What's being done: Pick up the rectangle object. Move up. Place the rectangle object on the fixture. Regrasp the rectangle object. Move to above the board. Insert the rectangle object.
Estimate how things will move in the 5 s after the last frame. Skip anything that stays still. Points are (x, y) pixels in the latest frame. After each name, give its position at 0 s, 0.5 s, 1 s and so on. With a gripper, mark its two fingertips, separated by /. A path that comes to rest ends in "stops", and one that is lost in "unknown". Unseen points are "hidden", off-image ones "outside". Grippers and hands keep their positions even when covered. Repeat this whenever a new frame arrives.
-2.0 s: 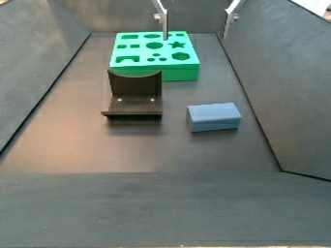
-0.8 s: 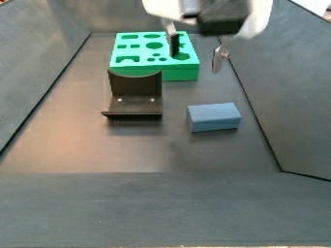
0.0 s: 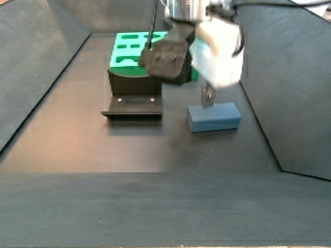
blue rectangular block: (214, 117) (214, 117) (214, 117) (215, 118) (214, 114) (212, 107) (216, 92) (220, 74) (224, 51) (219, 26) (195, 12)
gripper: (187, 84)/(205, 105) (190, 94)/(205, 117) (195, 108)/(207, 133) (198, 117)/(203, 129) (197, 115)/(202, 126) (196, 109)/(201, 120) (198, 95)/(204, 106) (200, 77)/(206, 87) (204, 55)/(211, 64) (196, 28)/(205, 35) (170, 4)/(185, 10)

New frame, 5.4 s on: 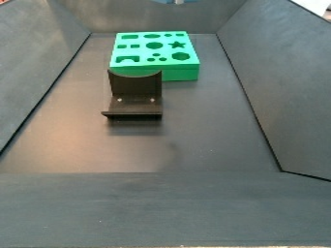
blue rectangular block: (175, 0) (152, 10) (129, 20) (130, 27) (132, 46) hidden hidden hidden (133, 89) stops
gripper: outside/(173, 1) (140, 3)/(161, 7) (119, 32)/(141, 34) (120, 32)/(142, 32) (125, 59)/(144, 59) (126, 90)/(143, 90) (125, 101)/(142, 101) (113, 93)/(150, 94) (107, 67)/(148, 68) (106, 37)/(149, 37) (109, 6)/(152, 4)

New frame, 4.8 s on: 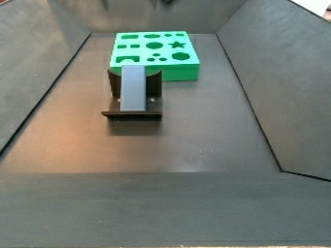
blue rectangular block: (133, 89) (133, 89) (133, 89) (133, 89) (133, 89) (133, 89) (133, 89) (133, 89) (133, 89) (134, 88) (135, 80)
gripper: (108, 9)/(151, 8) (109, 9)/(152, 6) (108, 11)/(152, 7) (109, 10)/(154, 7) (109, 8)/(155, 6) (108, 7)/(155, 4) (110, 18)/(156, 15) (115, 51)/(157, 48) (118, 74)/(156, 71) (118, 80)/(155, 77) (127, 75)/(145, 74)

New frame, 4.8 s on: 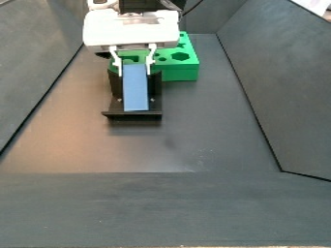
blue rectangular block: (136, 88) (135, 67) (134, 47) hidden hidden hidden hidden hidden hidden hidden hidden
gripper: (125, 79)/(148, 77) (127, 62)/(144, 61) (125, 34)/(144, 34) outside outside outside outside outside outside outside outside

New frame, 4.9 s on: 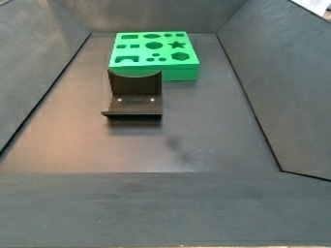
blue rectangular block: hidden hidden hidden hidden hidden (144, 2) (141, 2) (137, 0) (133, 1) (131, 8) (129, 14)
gripper: outside outside outside outside outside outside outside outside outside outside (123, 7)/(136, 8)

